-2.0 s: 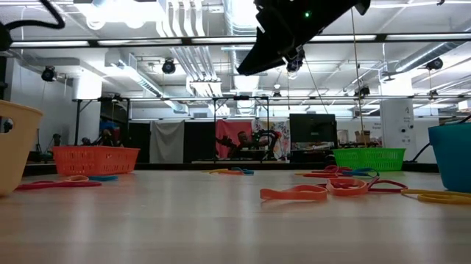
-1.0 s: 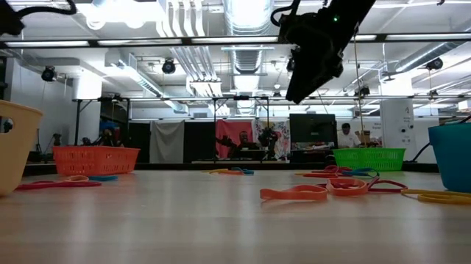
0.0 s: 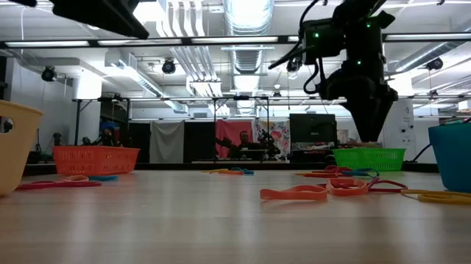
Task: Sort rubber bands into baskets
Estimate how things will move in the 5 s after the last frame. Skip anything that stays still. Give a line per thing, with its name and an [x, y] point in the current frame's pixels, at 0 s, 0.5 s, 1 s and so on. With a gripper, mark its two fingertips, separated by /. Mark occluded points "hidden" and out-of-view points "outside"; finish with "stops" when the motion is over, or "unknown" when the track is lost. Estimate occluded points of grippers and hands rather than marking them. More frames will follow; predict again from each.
blue rubber band: [361, 173] [361, 173] [361, 173] [361, 173] [361, 173] [360, 173] [356, 165] [340, 126] [334, 110] [343, 127] [352, 144]
robot's left gripper: [145, 37]/[133, 35] [158, 55]/[148, 54] [160, 54]/[153, 54] [165, 62]/[159, 62] [175, 37]/[170, 33] [177, 35]/[173, 29] [182, 43]/[178, 38] [191, 38]/[188, 34] [190, 35]/[187, 30] [189, 40]/[186, 35] [189, 41]/[186, 35]
robot's right gripper: [367, 143]/[373, 142] [354, 150]/[361, 150] [327, 101]/[335, 102] [330, 115]/[339, 117] [358, 149]/[365, 149] [360, 179]/[367, 179] [357, 159]/[357, 159] [331, 102]/[331, 102] [344, 116]/[344, 116] [357, 142]/[357, 142] [358, 145]/[359, 145]

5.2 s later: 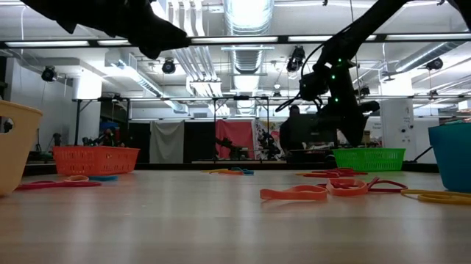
yellow rubber band: [217, 172] [217, 172] [217, 172] [217, 172] [217, 172] [217, 172] [217, 172] [217, 172] [219, 163] [222, 153] [224, 142]
robot's left gripper: [188, 43]/[185, 37] [184, 54]/[181, 46] [196, 63]/[194, 55] [222, 108]/[222, 106] [222, 146]/[224, 147] [221, 150]/[223, 152] [215, 164]/[219, 167] [218, 168]/[221, 173] [217, 169]/[219, 174] [217, 171]/[217, 171] [229, 110]/[229, 110]
robot's right gripper: [357, 146]/[360, 144] [334, 121]/[340, 119] [291, 77]/[295, 80] [293, 81]/[298, 85] [292, 80]/[297, 85] [292, 81]/[297, 85] [292, 81]/[297, 85] [293, 83]/[299, 88] [295, 86]/[301, 91] [295, 87]/[301, 91] [291, 86]/[296, 90]

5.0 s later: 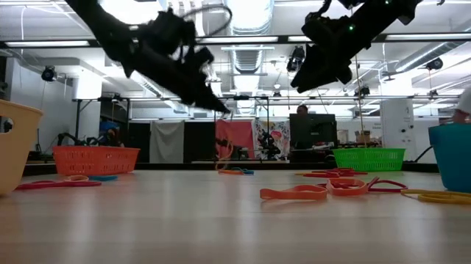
yellow rubber band: [224, 142] [231, 107] [236, 77] [238, 65] [229, 88] [246, 115] hidden hidden hidden hidden hidden
robot's left gripper: [229, 110]/[229, 110] [232, 66]/[232, 66] [236, 47]/[236, 47] [239, 29]/[239, 29] [239, 32]/[239, 31] [236, 38]/[233, 24] [219, 39]/[213, 26] [217, 48]/[211, 35] [217, 47]/[211, 35] [217, 48]/[211, 36] [171, 91]/[162, 77]
robot's right gripper: [291, 86]/[296, 90] [268, 80]/[271, 84] [238, 68]/[243, 74] [215, 74]/[220, 77] [221, 71]/[221, 71] [240, 68]/[240, 68] [344, 18]/[343, 19] outside outside outside [283, 98]/[281, 102]

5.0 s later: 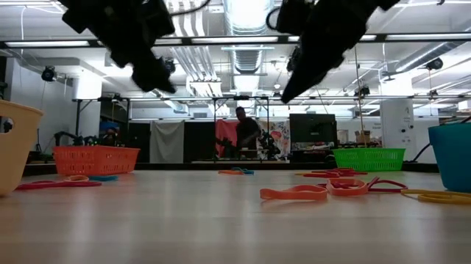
blue rubber band: [102, 178] [102, 178] [102, 178] [107, 175] [131, 161] [155, 147] [181, 118] [207, 89] [228, 63] [233, 52] [237, 53]
orange rubber band: [80, 179] [80, 179] [80, 179] [81, 179] [88, 179] [95, 179] stops
robot's left gripper: [171, 91]/[162, 77] [133, 125]/[127, 115] [115, 148]/[108, 143] [107, 172]/[101, 175] [100, 184]/[99, 184] [168, 139]/[168, 139] [210, 105]/[210, 105] [222, 72]/[222, 72] [231, 43]/[231, 43] [236, 31]/[236, 31] [236, 32]/[236, 31]
robot's right gripper: [283, 98]/[281, 102] [282, 124]/[281, 125] [265, 116]/[265, 118] [260, 113]/[261, 114] [263, 123]/[264, 122] [257, 107]/[256, 111] [244, 88]/[244, 92] [236, 75]/[238, 79] [230, 62]/[234, 70] [225, 50]/[229, 56] [227, 54]/[227, 54]

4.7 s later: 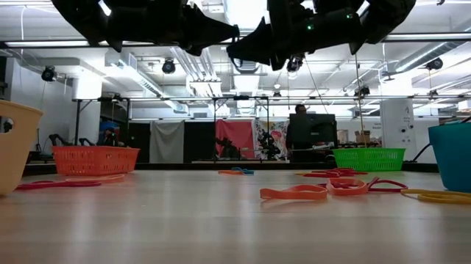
blue rubber band: [235, 48] [238, 56] [289, 97] [351, 141] [355, 151] hidden hidden hidden hidden hidden hidden
robot's left gripper: [236, 32]/[236, 32] [235, 38]/[235, 34] [225, 64]/[230, 61] [221, 75]/[226, 73] [220, 80]/[224, 78] [193, 98]/[193, 98] [141, 114]/[136, 108] [133, 142]/[136, 140] [121, 166]/[127, 168] [105, 178]/[109, 183] [109, 181]/[110, 182]
robot's right gripper: [226, 52]/[227, 54] [229, 58]/[229, 58] [298, 106]/[298, 106] [352, 137]/[352, 137] [358, 148]/[360, 147] [332, 137]/[338, 135] [288, 115]/[293, 115] [288, 111]/[293, 112] [295, 125]/[300, 124] stops

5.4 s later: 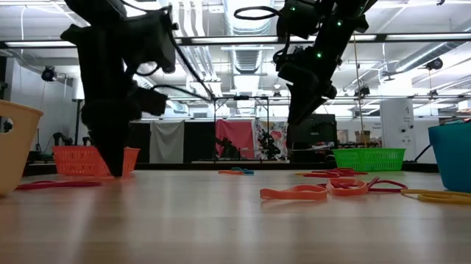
orange rubber band: [105, 176] [92, 99] hidden hidden hidden hidden hidden hidden hidden hidden hidden
blue rubber band: [242, 171] [242, 171] [242, 171] [242, 171] [242, 171] [242, 171] [242, 171] [242, 171] [243, 171] [244, 171] [285, 163]
robot's left gripper: [117, 175]/[117, 176] [97, 99]/[97, 99] outside outside [109, 78]/[101, 77] [162, 93]/[160, 93] [179, 81]/[178, 81] [182, 81]/[181, 82] stops
robot's right gripper: [291, 124]/[295, 124] [292, 126]/[296, 126] [288, 124]/[292, 124] [287, 124]/[292, 124] [272, 118]/[277, 119] [269, 140]/[275, 141] [249, 126]/[260, 130] [242, 149]/[254, 149] [245, 177]/[256, 176] [250, 180]/[251, 180] [283, 137]/[283, 137]

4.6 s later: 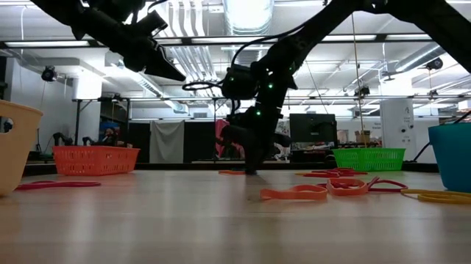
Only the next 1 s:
blue rubber band: [244, 171] [296, 161] [347, 151]
robot's right gripper: [250, 176]/[251, 176] [295, 127]/[295, 127] [360, 133]/[360, 133]

